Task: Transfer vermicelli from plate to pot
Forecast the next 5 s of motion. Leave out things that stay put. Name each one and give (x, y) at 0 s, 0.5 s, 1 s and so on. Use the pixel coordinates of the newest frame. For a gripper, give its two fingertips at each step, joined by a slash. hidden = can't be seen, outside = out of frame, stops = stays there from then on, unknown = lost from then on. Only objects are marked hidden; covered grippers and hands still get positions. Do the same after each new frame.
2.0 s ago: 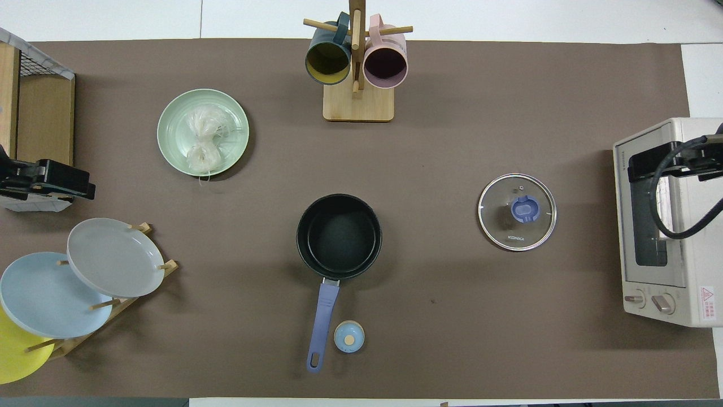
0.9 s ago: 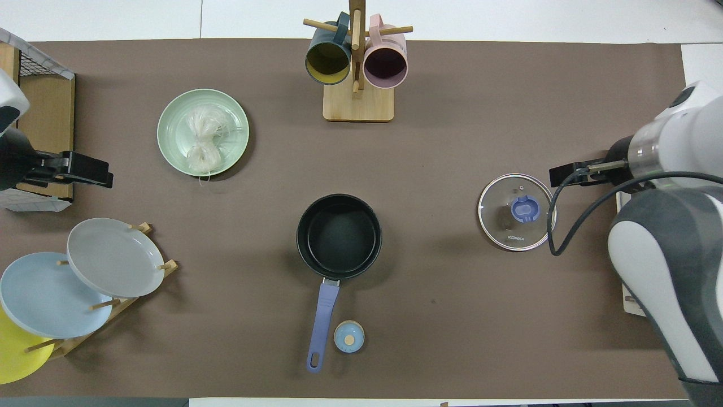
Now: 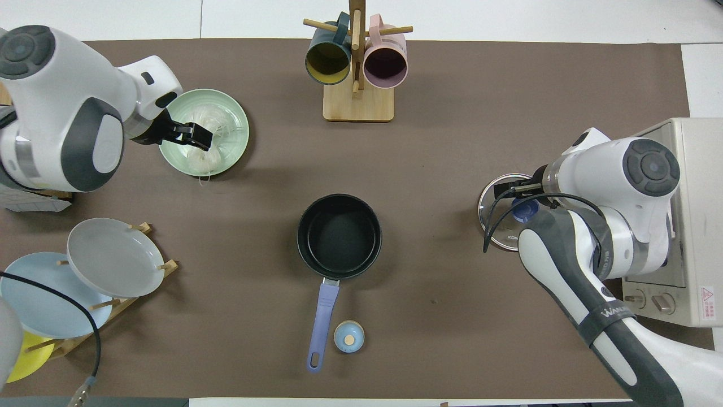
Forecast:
white vermicelli bundle: (206, 139) (206, 139) (201, 137) (202, 148) (245, 191) (331, 241) (343, 243) (340, 238) (336, 236) hidden hidden
glass lid with blue knob: (516, 211) (516, 211) (516, 211) (516, 211) (516, 211) (514, 211) (519, 211) (524, 197) (462, 197) hidden hidden
robot's left gripper: (216, 144)/(177, 135) (218, 143)/(184, 131) (201, 136)/(192, 132) (191, 138)/(180, 137) (249, 191)/(236, 190) (335, 240)/(324, 240) (343, 234)/(333, 234) (339, 224)/(317, 223) (230, 172)/(178, 174) (130, 180)/(72, 178) (111, 194)/(49, 192)
robot's right gripper: (539, 196)/(498, 200) (538, 201)/(498, 208) (538, 202)/(499, 211) (540, 202)/(501, 211) (539, 204)/(505, 213) (535, 205)/(509, 213) (539, 201)/(512, 209) (550, 182)/(520, 192) (476, 190)/(442, 195) (372, 224)/(339, 225) (358, 224)/(327, 225)

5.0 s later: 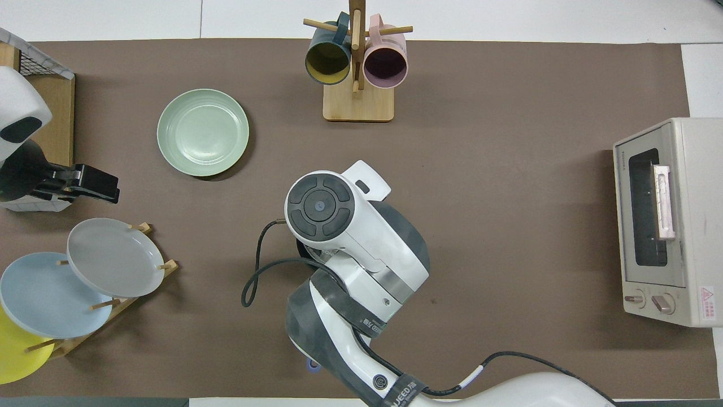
robot's right gripper: (358, 224)/(327, 225) (354, 226)/(323, 224) (352, 230)/(321, 228) (354, 234)/(324, 232) (355, 235)/(324, 232) (356, 236)/(325, 232) (367, 233)/(336, 227) (357, 240)/(326, 234) (353, 240)/(322, 234) (353, 237)/(322, 233) (359, 233)/(317, 228)

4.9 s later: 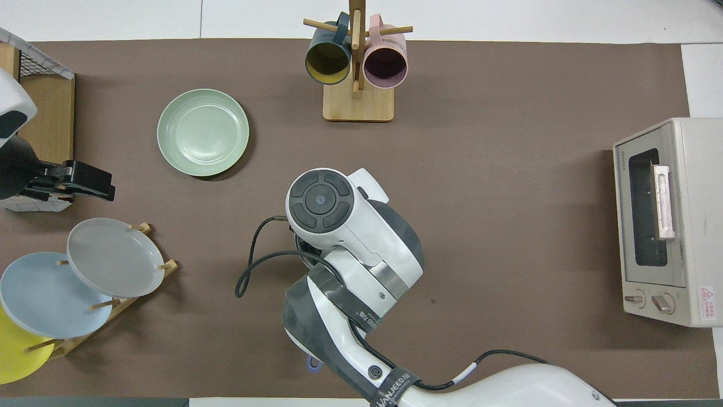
robot's right gripper: (355, 234)/(319, 230) (427, 185)/(379, 181) (573, 164)/(511, 165) (678, 166)/(613, 165) (671, 170)/(609, 168) (678, 176)/(615, 174) (675, 195)/(611, 194) (680, 183)/(616, 184) stops

